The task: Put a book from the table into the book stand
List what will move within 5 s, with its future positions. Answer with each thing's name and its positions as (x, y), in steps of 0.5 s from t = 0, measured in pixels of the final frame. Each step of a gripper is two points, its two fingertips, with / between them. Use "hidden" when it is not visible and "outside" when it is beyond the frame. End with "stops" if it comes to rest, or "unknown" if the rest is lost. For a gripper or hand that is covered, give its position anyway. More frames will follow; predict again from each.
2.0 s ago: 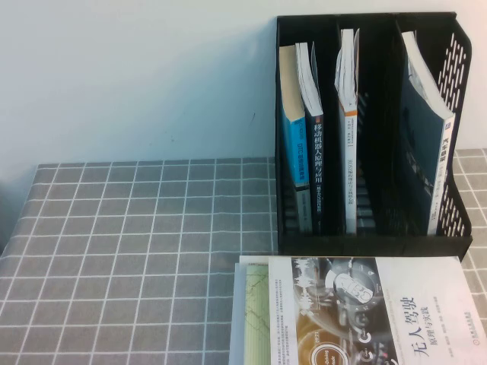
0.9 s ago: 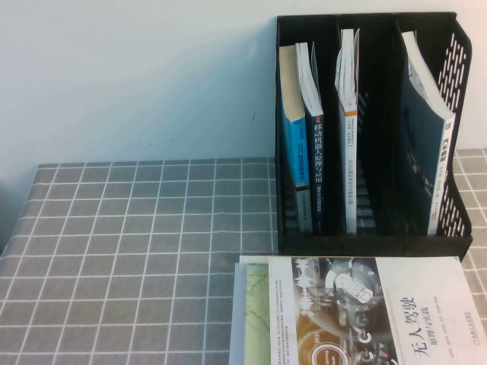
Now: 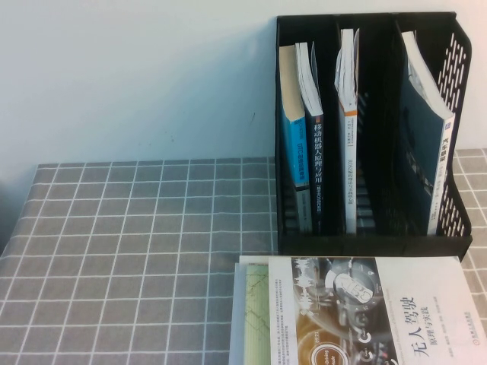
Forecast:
white book with brown dashboard cover: (376, 331) (376, 331) (376, 331) (341, 323) (322, 322) (302, 321) (290, 320) (289, 289) (299, 227) (325, 187) (338, 141)
robot's left gripper: outside (88, 267)/(88, 267) (210, 289)/(210, 289) (232, 285)/(232, 285) (186, 277)/(195, 245) (207, 324)/(220, 292) (218, 330)/(226, 309) (216, 289)/(219, 284) (274, 140)/(280, 135) (308, 116)/(316, 113) (303, 104)/(311, 100)
robot's right gripper: outside outside outside (450, 307)/(450, 307) (409, 311)/(409, 311) (406, 309)/(406, 309) (396, 311)/(396, 311) (444, 281)/(444, 281) outside outside outside

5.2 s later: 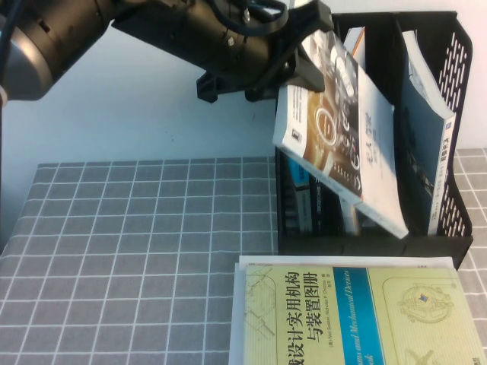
white book with brown dashboard cover: (339, 122) (340, 119) (350, 115) (355, 137) (355, 143) stops
robot's left gripper: (306, 74)/(314, 68) (317, 66)/(326, 63) (333, 79)/(342, 77) (337, 67)/(378, 58) outside (245, 112)/(246, 112) (125, 263)/(125, 263) (54, 220)/(54, 220) (74, 158)/(74, 158) (74, 158)/(74, 158) outside
robot's right gripper: outside outside outside (481, 245)/(481, 245) (362, 217)/(362, 217) (344, 123)/(344, 123) outside outside outside stops

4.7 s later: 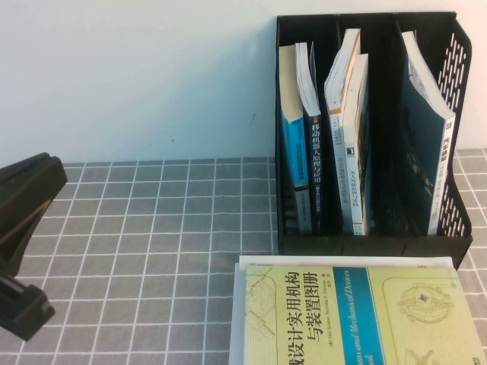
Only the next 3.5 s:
robot's left gripper: (74, 157)/(74, 157) outside outside outside outside outside stops

